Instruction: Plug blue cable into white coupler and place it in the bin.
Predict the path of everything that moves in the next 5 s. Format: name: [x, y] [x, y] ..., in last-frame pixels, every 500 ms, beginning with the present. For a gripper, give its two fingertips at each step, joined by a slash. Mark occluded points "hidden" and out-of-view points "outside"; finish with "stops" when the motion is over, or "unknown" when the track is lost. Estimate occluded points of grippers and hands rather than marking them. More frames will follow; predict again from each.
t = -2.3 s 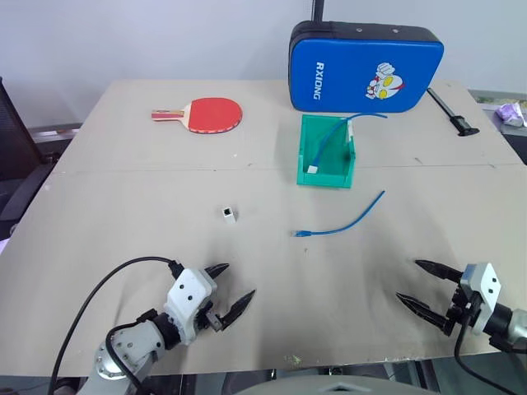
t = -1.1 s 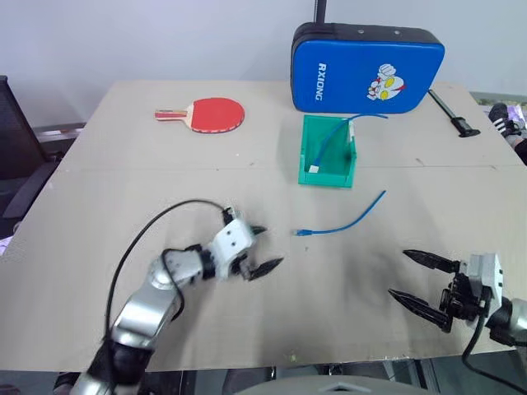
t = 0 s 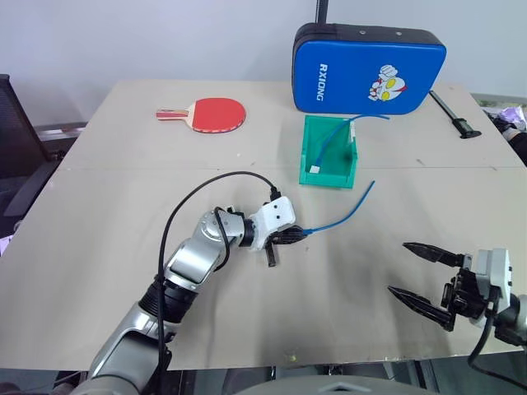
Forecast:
blue network cable: [343, 220] [340, 222] [338, 220] [358, 201] [381, 195] [390, 195] [396, 186] [404, 177] [409, 172] [409, 167] [382, 142]
white coupler: [229, 215] [229, 215] [229, 215] [229, 215] [229, 215] [229, 215] [229, 215] [229, 215] [229, 215] [234, 210] [279, 201]
left gripper: [305, 231]/[307, 235] [301, 229]/[307, 243] [300, 229]/[305, 240] [323, 221]/[325, 225] [346, 220]/[347, 224] [351, 222]/[352, 226] [315, 220]/[325, 225] [255, 218]/[280, 225] [210, 212]/[247, 221] [225, 208]/[244, 211] [276, 197]/[288, 201]
right gripper: [403, 244]/[388, 286] [398, 243]/[383, 284] [396, 241]/[380, 281] [374, 231]/[362, 258] [348, 209]/[341, 222] [343, 197]/[340, 203] [346, 194]/[344, 199] [348, 191]/[345, 197] [349, 188]/[347, 195] [349, 181]/[345, 187] [321, 166]/[316, 172]

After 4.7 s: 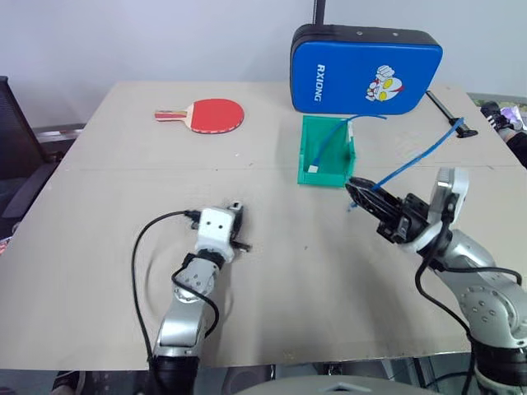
blue network cable: [408, 165] [364, 128] [360, 133] [356, 135] [345, 138] [343, 156] [339, 159] [335, 163] [343, 138] [352, 100] [340, 106]
white coupler: [236, 208] [308, 197] [306, 197] [305, 200] [304, 203] [306, 216] [304, 219] [303, 221] [310, 196] [318, 165] [319, 155]
left gripper: [231, 206]/[242, 207] [306, 191]/[318, 197] [304, 190]/[315, 197] [302, 193]/[314, 200] [301, 196]/[313, 204] [303, 210]/[315, 216] [300, 207]/[315, 221] [296, 203]/[316, 225] [263, 197]/[283, 220] [224, 188]/[244, 216] [215, 177]/[239, 200]
right gripper: [349, 179]/[345, 184] [302, 158]/[296, 165] [302, 166]/[296, 173] [302, 171]/[296, 178] [299, 176]/[293, 183] [301, 191]/[296, 196] [300, 195]/[295, 200] [298, 199]/[294, 205] [305, 171]/[301, 177] [314, 137]/[310, 142] [346, 137]/[335, 146]

